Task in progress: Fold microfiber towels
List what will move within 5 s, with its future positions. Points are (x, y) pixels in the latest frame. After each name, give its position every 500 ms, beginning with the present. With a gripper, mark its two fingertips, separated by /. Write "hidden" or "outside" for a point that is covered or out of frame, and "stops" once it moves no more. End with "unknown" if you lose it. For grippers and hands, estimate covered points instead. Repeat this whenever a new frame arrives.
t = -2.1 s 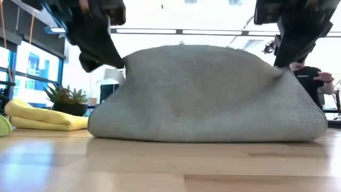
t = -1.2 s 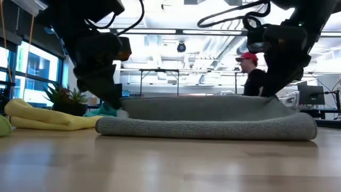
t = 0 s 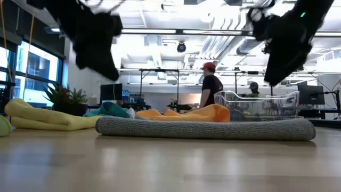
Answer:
gray microfiber towel: (206, 129) (206, 129) (206, 129) (206, 129) (204, 128) (218, 126) (243, 124) (241, 120) (220, 116) (214, 119) (212, 124)
robot's left gripper: (116, 82)/(119, 79) (117, 47)/(120, 37) (126, 67)/(130, 59) (113, 84)/(113, 84) (114, 83)/(114, 83) (113, 84)/(113, 84) (121, 85)/(121, 85) (132, 72)/(132, 72) (132, 51)/(132, 51) stops
robot's right gripper: (267, 82)/(272, 86) (304, 83)/(322, 104) (282, 106)/(308, 124) (268, 127)/(297, 144) (253, 131)/(282, 148) (272, 141)/(279, 144) (305, 126)/(305, 126) (262, 100)/(262, 100) (203, 96)/(203, 96) (197, 107)/(199, 108) (179, 95)/(199, 107)

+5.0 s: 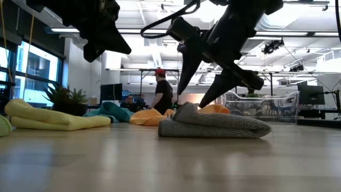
gray microfiber towel: (212, 124) (212, 124) (212, 124) (212, 124) (212, 124) (212, 124) (212, 124) (209, 124) (203, 118) (176, 97) (125, 69)
robot's left gripper: (131, 52)/(131, 52) (132, 50)/(132, 50) (143, 4)/(143, 4) (147, 10)/(147, 10) outside outside outside (126, 0)/(126, 0) outside outside outside
robot's right gripper: (179, 95)/(199, 107) (236, 67)/(248, 72) (252, 73)/(252, 74) (254, 77)/(257, 82) (248, 70)/(263, 92) (229, 103)/(250, 115) (224, 123)/(248, 133) (222, 128)/(246, 139) (226, 115)/(226, 116) (198, 64)/(198, 64) (139, 20)/(139, 20)

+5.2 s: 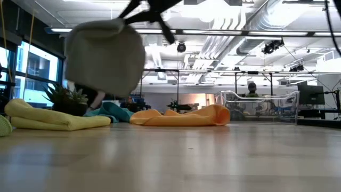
gray microfiber towel: (105, 57) (62, 64) (52, 100) (57, 105) (56, 110) stops
robot's left gripper: outside outside outside outside outside outside outside (176, 65)/(181, 62) (175, 106)/(180, 107) (180, 113)/(182, 115) (180, 114)/(181, 114)
robot's right gripper: (114, 24)/(114, 24) (68, 29)/(68, 29) (65, 88)/(65, 88) (78, 93)/(90, 100) (162, 87)/(172, 84) (222, 89)/(230, 86) (218, 36)/(225, 48) (223, 13)/(228, 27) (228, 24)/(233, 34) stops

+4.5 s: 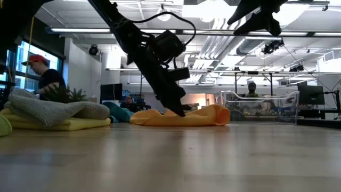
robot's left gripper: (180, 113)/(182, 115) (180, 114)/(181, 114) (176, 115)/(177, 117) (182, 113)/(183, 114) (179, 114)/(179, 114) (181, 103)/(182, 105) (179, 101)/(183, 101) (177, 111)/(179, 113) (178, 113)/(179, 117) (180, 115)/(180, 117) (171, 122)/(171, 122)
robot's right gripper: (227, 25)/(233, 34) (227, 25)/(233, 34) (227, 25)/(233, 34) (227, 25)/(233, 34) (227, 25)/(233, 34) (227, 26)/(233, 35) (225, 31)/(231, 39) (224, 32)/(230, 40) (223, 31)/(230, 40) (221, 30)/(228, 38) (221, 29)/(228, 38)

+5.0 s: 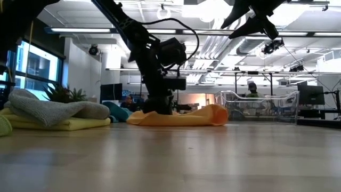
orange microfiber towel: (180, 117) (181, 118) (171, 114) (167, 91) (165, 85) (165, 86) (172, 85) (188, 83) (177, 83) (159, 87) (155, 89)
robot's left gripper: (171, 122)/(171, 122) (186, 112)/(186, 112) (164, 83)/(164, 83) (145, 21)/(145, 21) (145, 14)/(145, 14) (147, 14)/(147, 14) (149, 13)/(149, 13) (149, 12)/(149, 12) outside outside outside
robot's right gripper: (221, 29)/(228, 38) (221, 29)/(228, 38) (228, 28)/(234, 40) (238, 47)/(239, 54) (242, 73)/(248, 82) (259, 113)/(276, 128) (241, 121)/(262, 124) (270, 91)/(281, 85) (326, 88)/(318, 81) (268, 70)/(267, 79) (208, 90)/(224, 104)

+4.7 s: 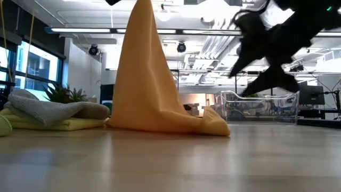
orange microfiber towel: (155, 89) (155, 89) (155, 89) (155, 89) (156, 89) (157, 89) (161, 87) (176, 79) (191, 71) (203, 65) (206, 71)
robot's right gripper: (227, 79)/(240, 95) (204, 97)/(220, 109) (201, 112)/(220, 119) (202, 107)/(221, 113) (222, 119)/(241, 120) (229, 122)/(248, 123) (233, 123)/(244, 123) (242, 102)/(243, 102) (244, 32)/(244, 32) outside (264, 22)/(264, 22)

